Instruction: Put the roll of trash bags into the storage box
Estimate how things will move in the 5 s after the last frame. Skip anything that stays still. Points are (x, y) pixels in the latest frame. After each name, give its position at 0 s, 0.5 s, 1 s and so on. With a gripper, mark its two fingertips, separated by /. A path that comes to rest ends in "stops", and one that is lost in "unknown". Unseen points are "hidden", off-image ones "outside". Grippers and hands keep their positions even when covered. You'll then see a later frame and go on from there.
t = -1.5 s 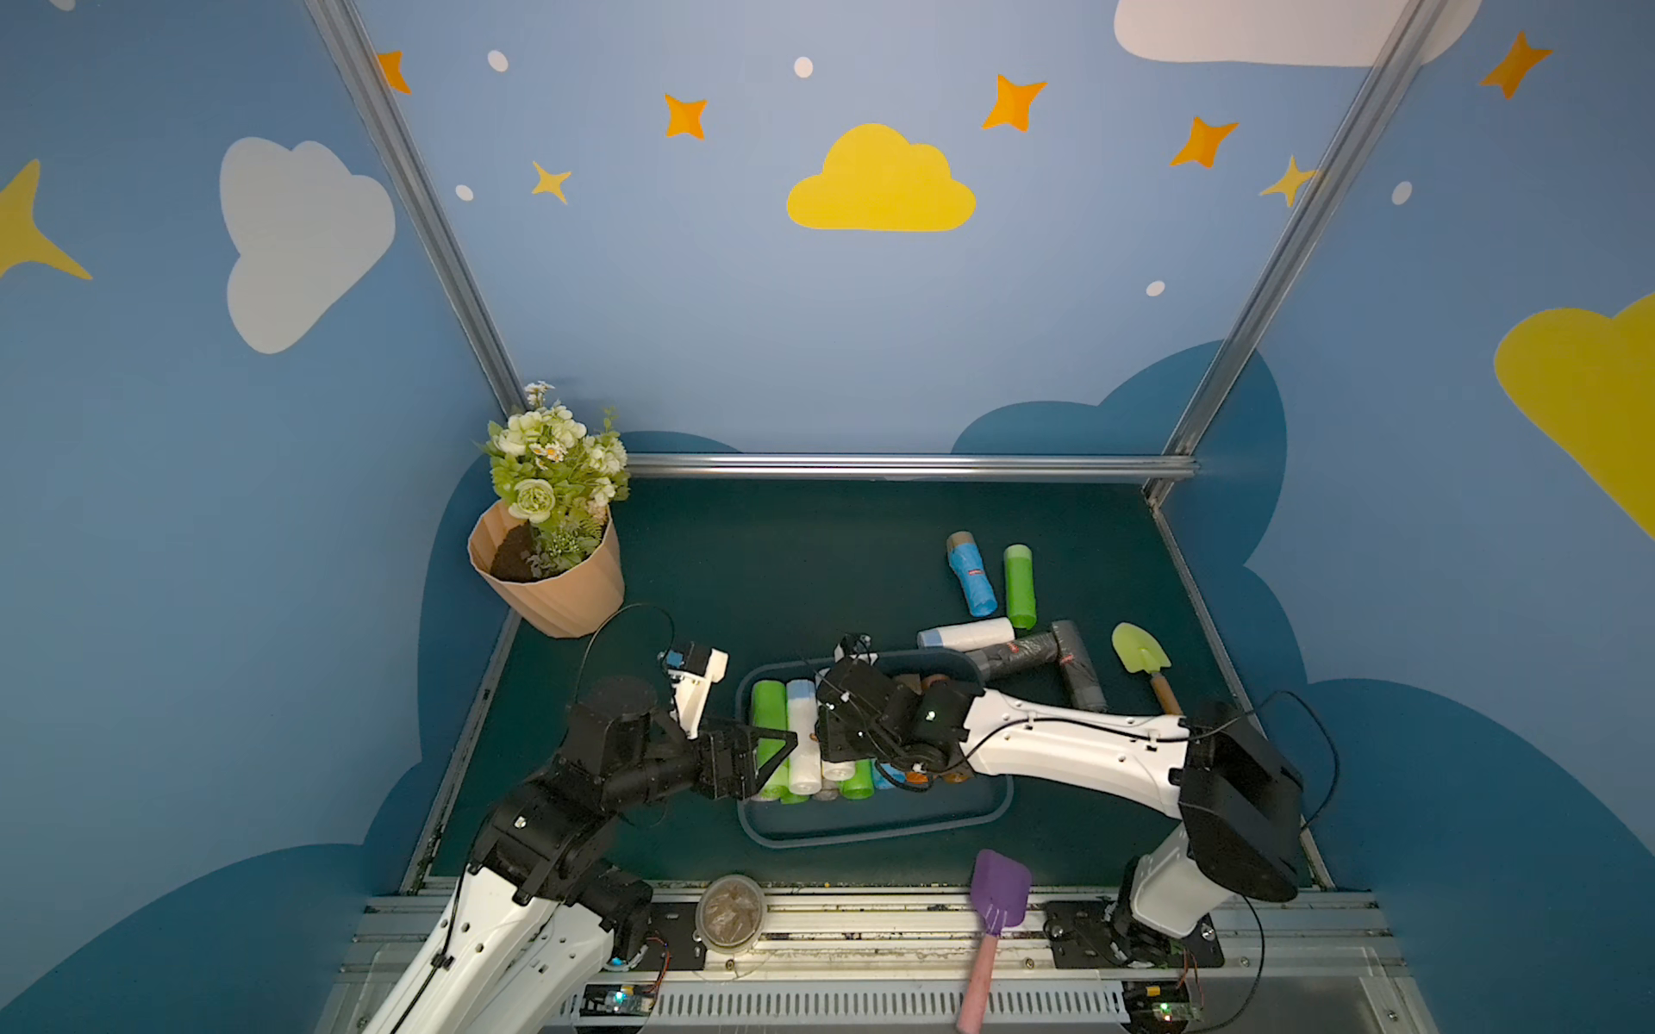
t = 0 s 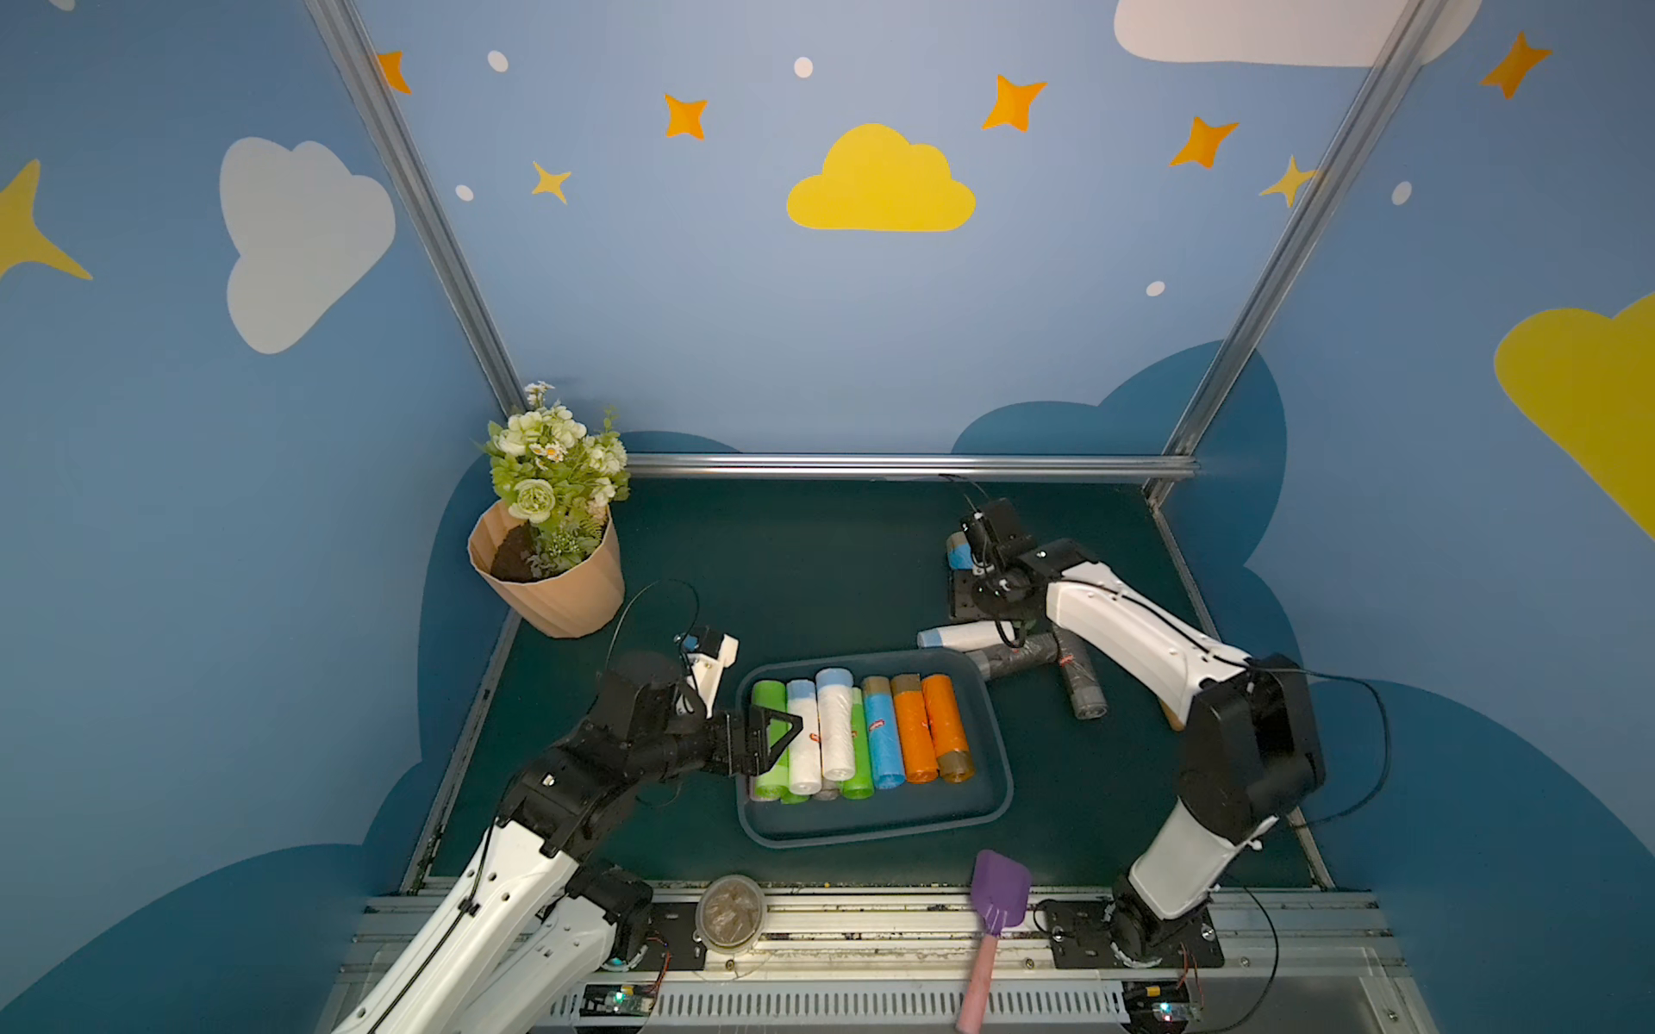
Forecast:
blue trash bag roll: (970, 574) (970, 573) (970, 572) (969, 568) (966, 561) (961, 569) (954, 587) (930, 636) (905, 688) (885, 710) (878, 721)
robot's left gripper: (749, 713)/(801, 727) (769, 672)/(822, 686) (758, 666)/(810, 676) (757, 665)/(807, 674) (748, 679)/(798, 690) (741, 706)/(789, 721) (742, 708)/(788, 726) (757, 718)/(801, 741) stops
robot's right gripper: (953, 601)/(991, 602) (948, 569)/(982, 568) (955, 584)/(983, 582) (959, 583)/(974, 582) (955, 571)/(970, 570) (948, 572)/(964, 570) (943, 600)/(961, 598) (917, 651)/(935, 648) (894, 706)/(912, 702) (870, 721)/(888, 718) (865, 733)/(883, 730)

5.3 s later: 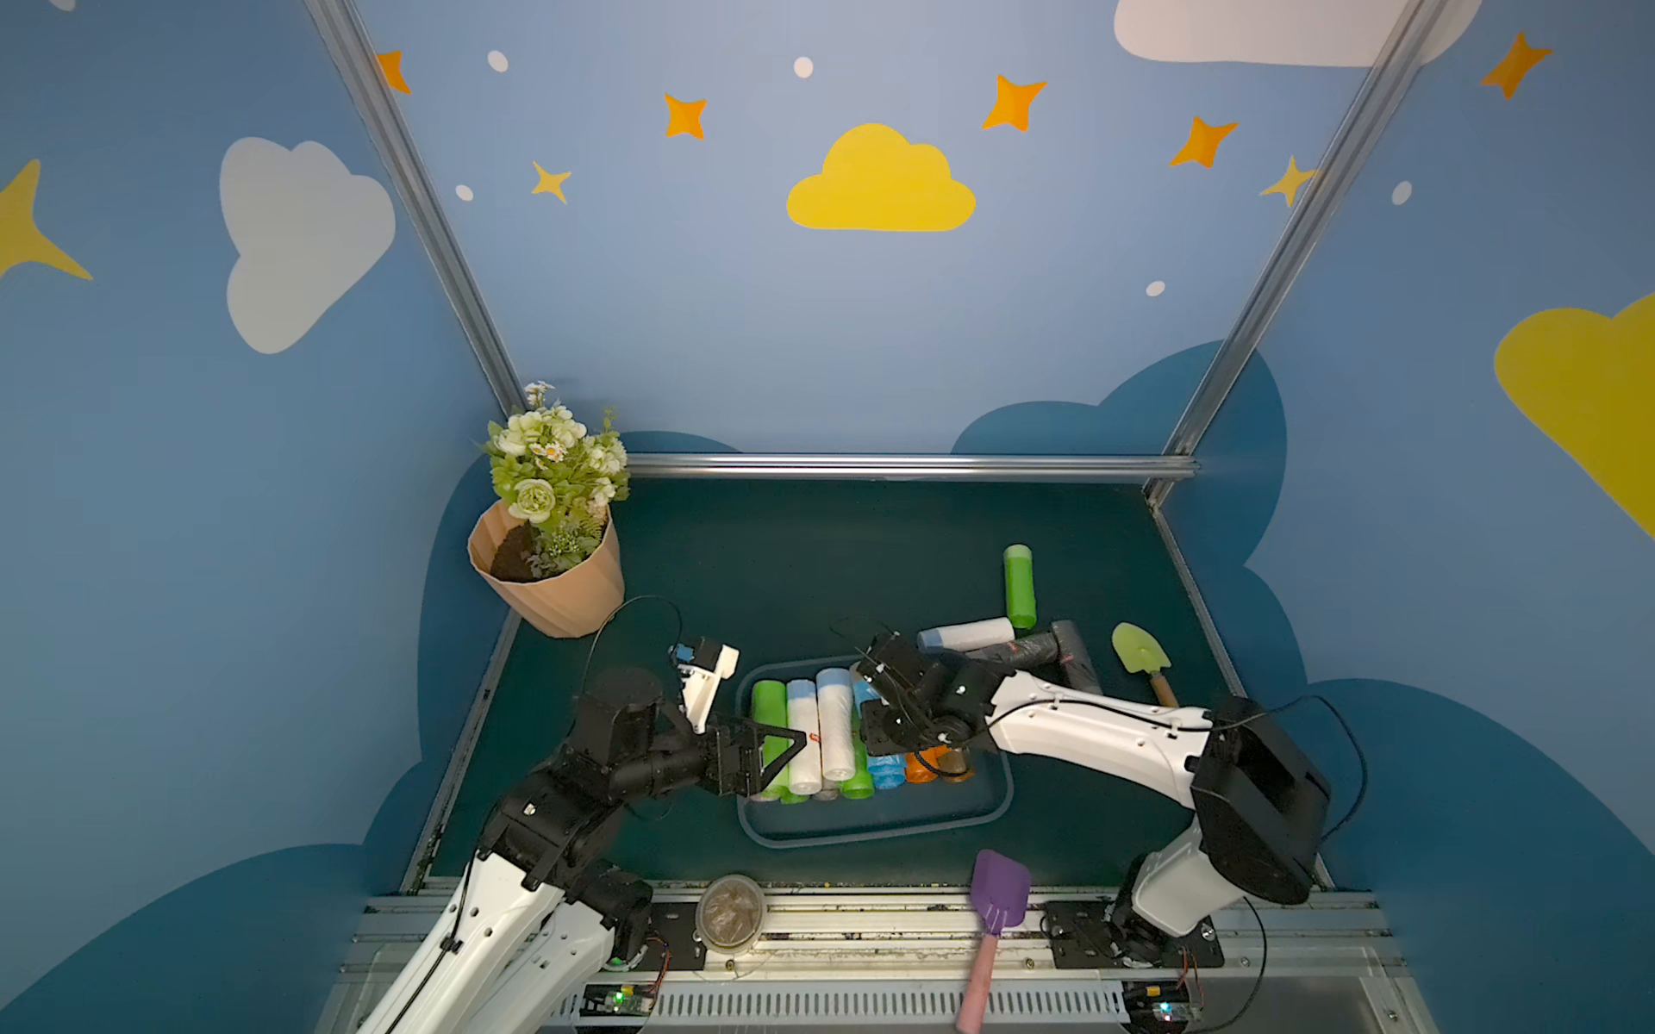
robot's left gripper: (760, 721)/(805, 743) (760, 721)/(805, 742) (760, 721)/(806, 743) (760, 721)/(806, 744) (761, 721)/(806, 744) (760, 721)/(805, 744) (760, 721)/(805, 744) (761, 721)/(806, 744) (760, 721)/(807, 741) (795, 648)/(844, 664) (798, 642)/(842, 659)
robot's right gripper: (862, 734)/(880, 731) (859, 732)/(877, 730) (858, 736)/(876, 734) (855, 736)/(877, 734) (853, 736)/(878, 733) (849, 732)/(878, 728) (848, 733)/(877, 728) (862, 718)/(896, 711) (937, 657)/(979, 658) (1003, 586)/(1041, 593) (1007, 570)/(1036, 575)

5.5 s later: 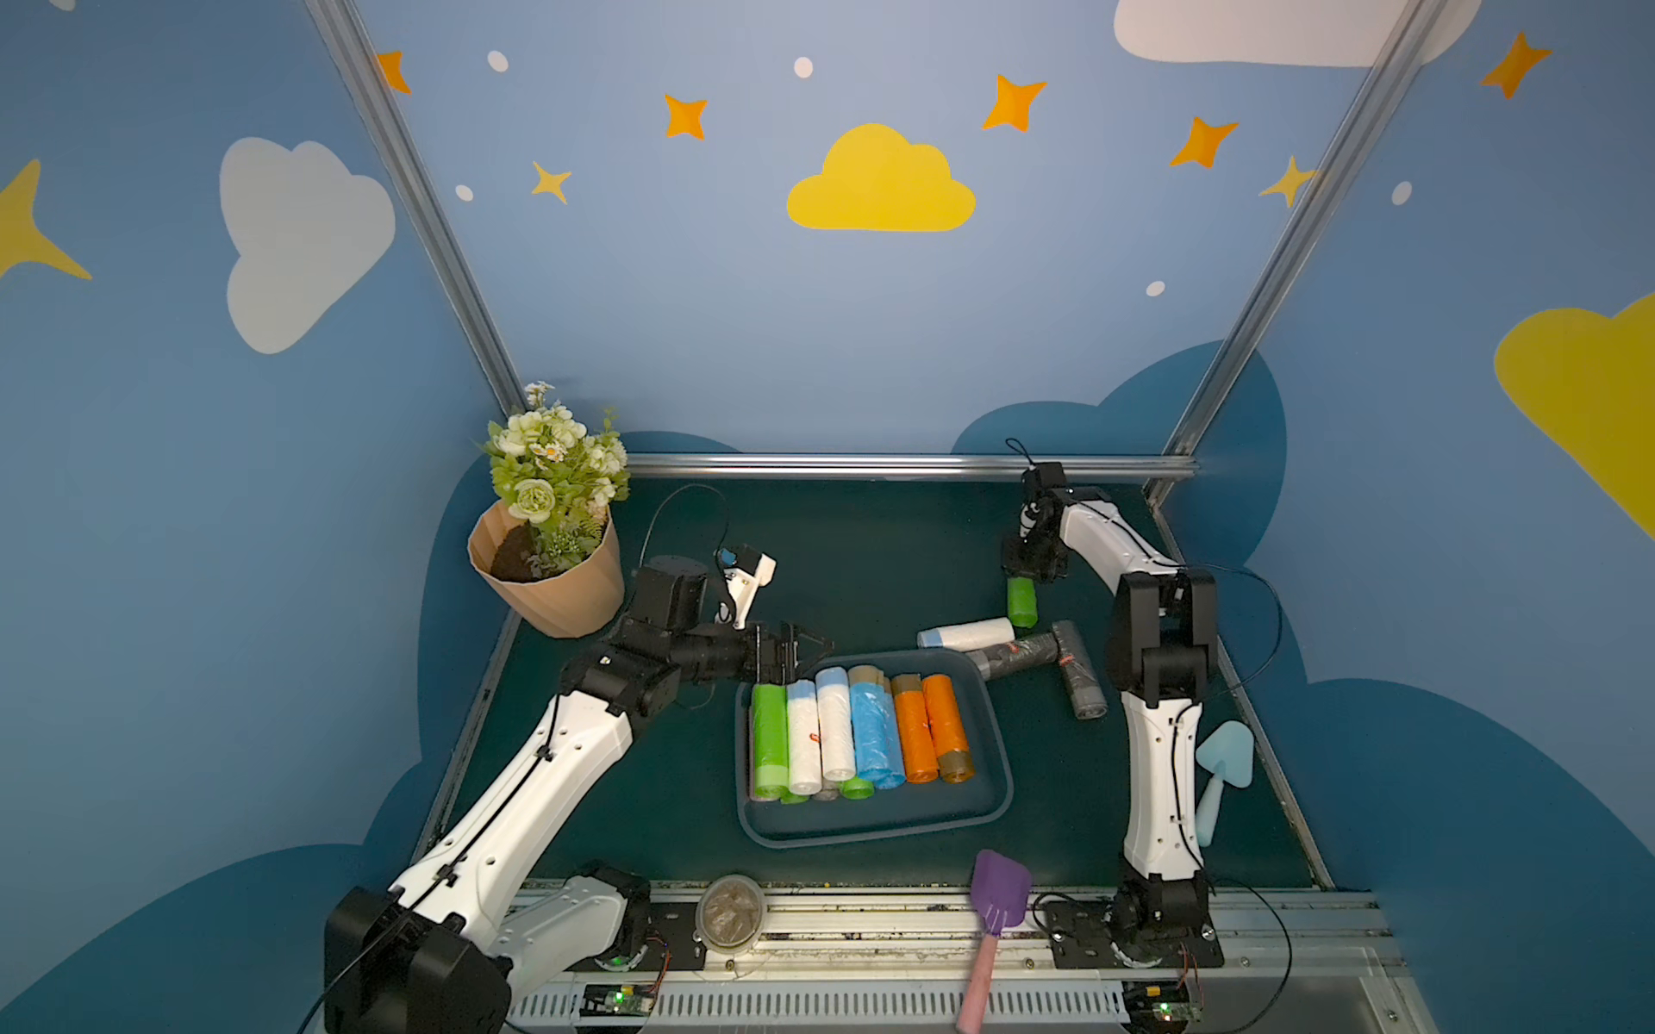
green trash bag roll: (1021, 587) (1034, 561) (1019, 566) (987, 636) (959, 693) (927, 714) (910, 720) stops
robot's left gripper: (787, 635)/(831, 647) (783, 639)/(828, 651) (783, 654)/(830, 678) (757, 726)/(801, 758) stops
robot's right gripper: (1008, 573)/(1026, 575) (1023, 547)/(1039, 549) (1004, 550)/(1021, 551) (965, 612)/(982, 612) (942, 678)/(959, 679) (908, 698)/(924, 699) (893, 699)/(909, 700) (892, 704)/(908, 705) stops

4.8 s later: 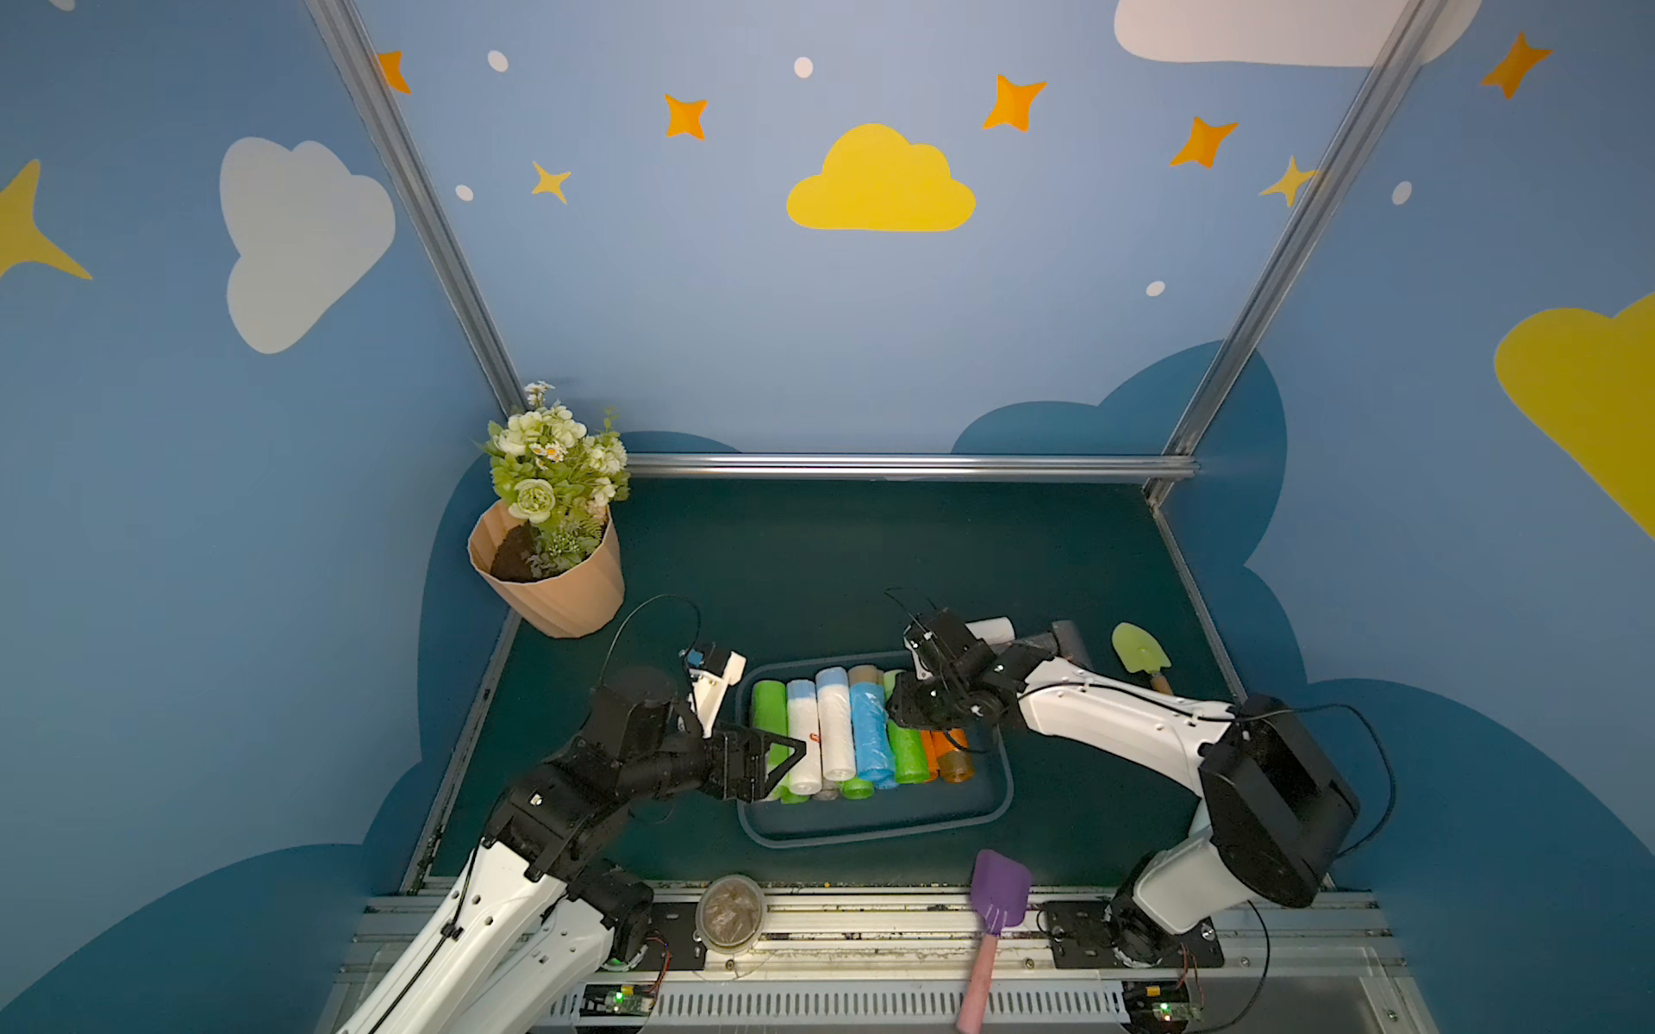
robot's left gripper: (756, 729)/(805, 752) (756, 729)/(805, 752) (757, 730)/(805, 753) (757, 730)/(806, 753) (757, 730)/(806, 753) (758, 730)/(806, 753) (758, 731)/(806, 753) (764, 727)/(813, 745) (831, 687)/(883, 710) (867, 696)/(920, 730) (869, 699)/(922, 734)
robot's right gripper: (886, 710)/(902, 712) (885, 712)/(900, 713) (884, 712)/(903, 713) (887, 712)/(912, 713) (894, 710)/(921, 711) (907, 705)/(935, 706) (1006, 672)/(1039, 681) (1082, 673)/(1116, 687) (1083, 681)/(1116, 695) (1070, 674)/(1101, 687) (1062, 664)/(1093, 674)

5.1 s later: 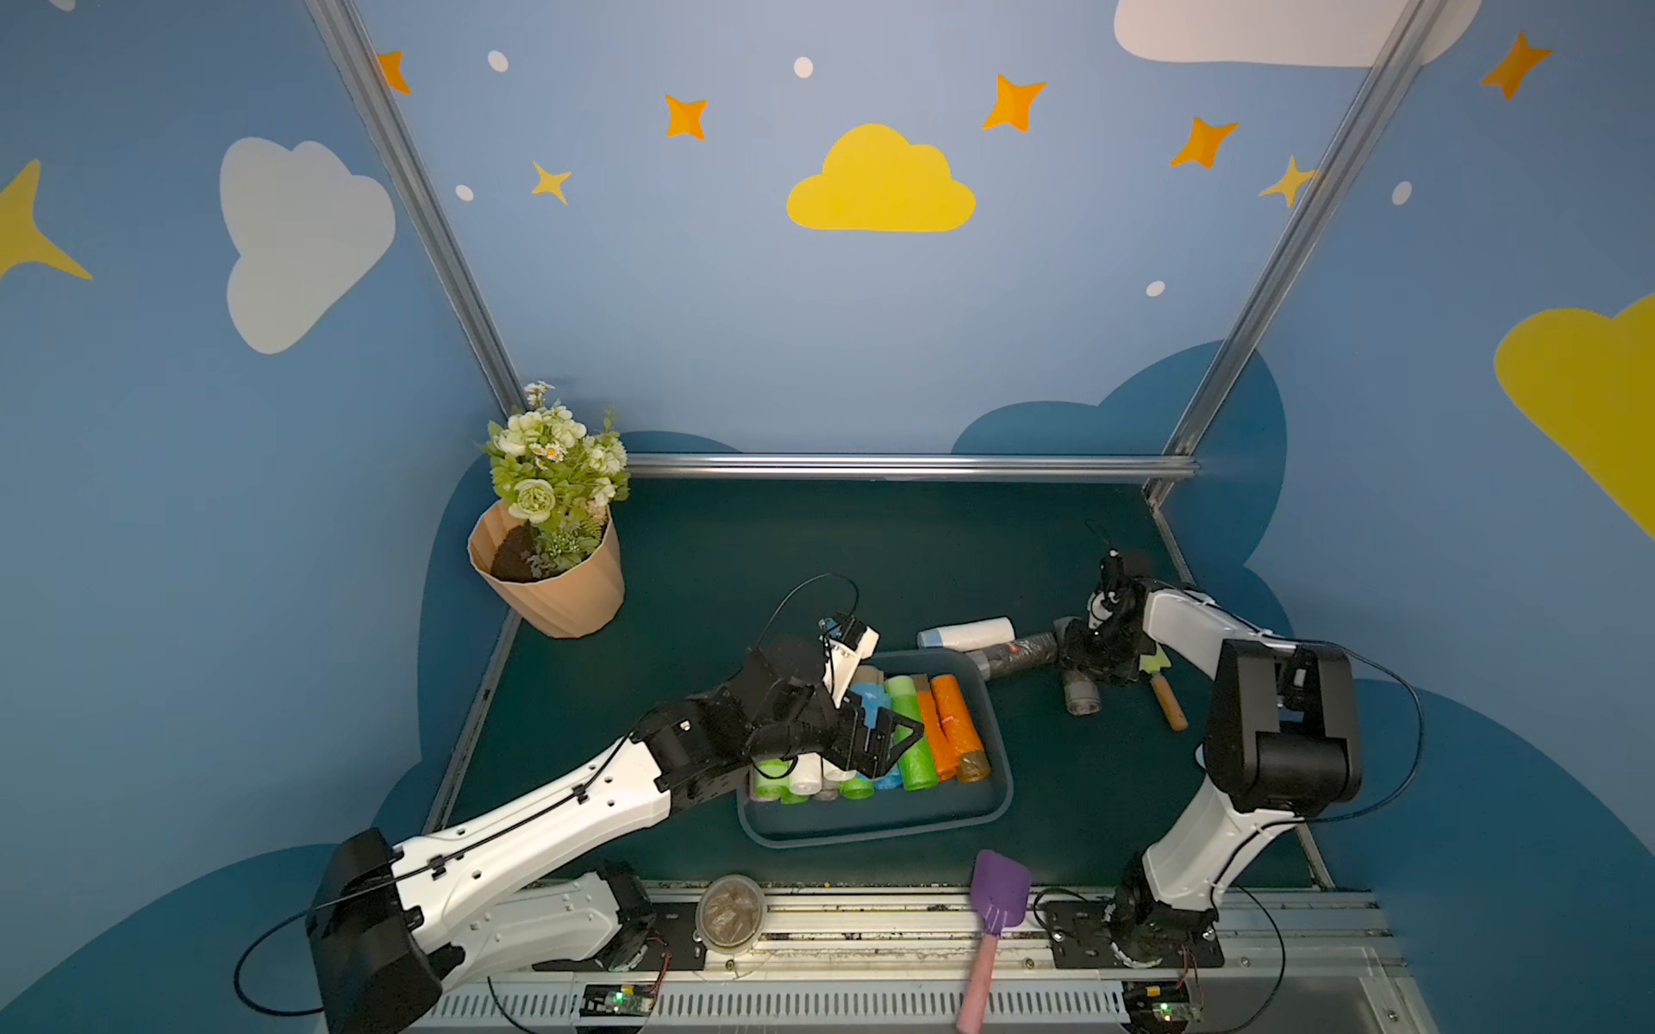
gray trash bag roll: (1076, 667) (1076, 667) (1066, 657) (1009, 695) (970, 714) (949, 719) (941, 723) stops
robot's left gripper: (869, 697)/(921, 733) (829, 696)/(884, 735) (734, 715)/(796, 750) (729, 730)/(790, 766) (726, 729)/(787, 766) (732, 733)/(792, 770) stops
robot's right gripper: (1062, 666)/(1091, 675) (1065, 668)/(1084, 675) (1052, 658)/(1069, 662) (997, 696)/(1013, 697) (954, 718)/(971, 719) (938, 724)/(955, 726) (919, 731)/(935, 732) stops

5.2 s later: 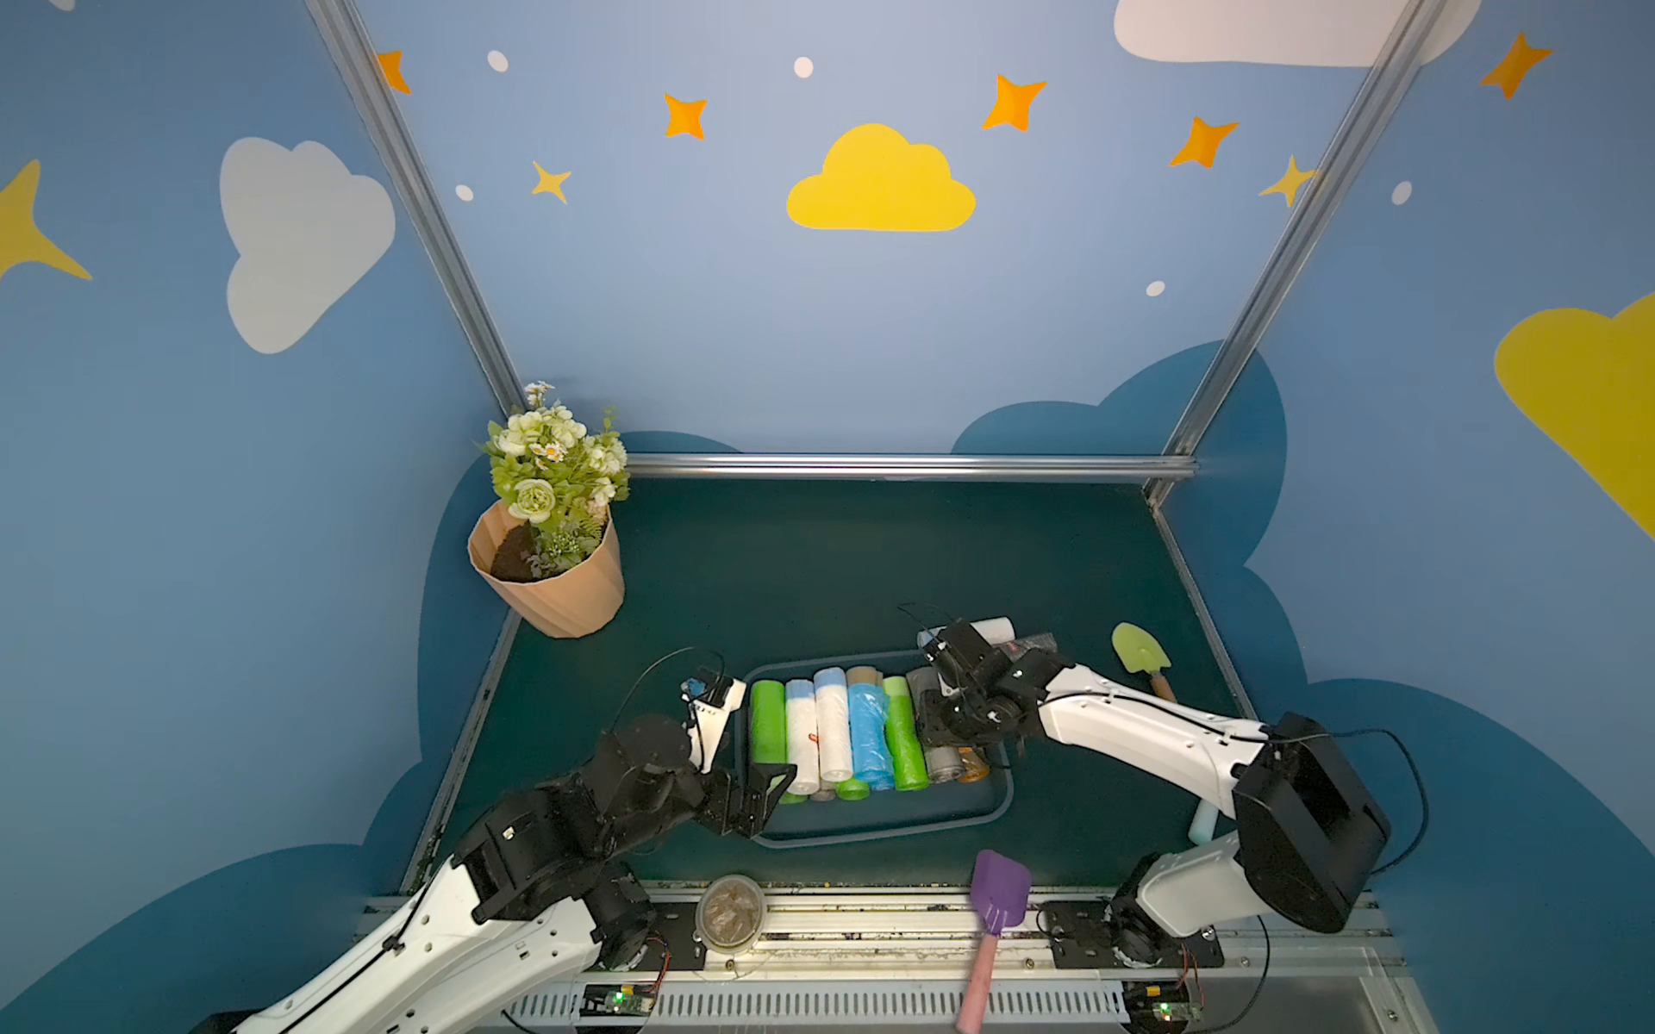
gray trash bag roll: (934, 726) (931, 724) (934, 724) (936, 724) (932, 723) (915, 721) (905, 721) stops
robot's left gripper: (738, 735)/(796, 774) (739, 736)/(796, 775) (740, 737)/(797, 776) (741, 738)/(798, 777) (741, 738)/(798, 778) (741, 738)/(798, 778) (741, 738)/(799, 778) (742, 739)/(799, 779) (752, 743)/(806, 785) (791, 721)/(846, 763) (880, 672)/(926, 727)
robot's right gripper: (916, 730)/(941, 730) (909, 725)/(940, 723) (910, 719)/(943, 715) (912, 721)/(944, 717) (921, 721)/(943, 718) (902, 720)/(919, 718) (895, 717)/(911, 717) (886, 720)/(909, 721) (891, 716)/(928, 717) (970, 673)/(1010, 684) (1008, 664)/(1051, 697)

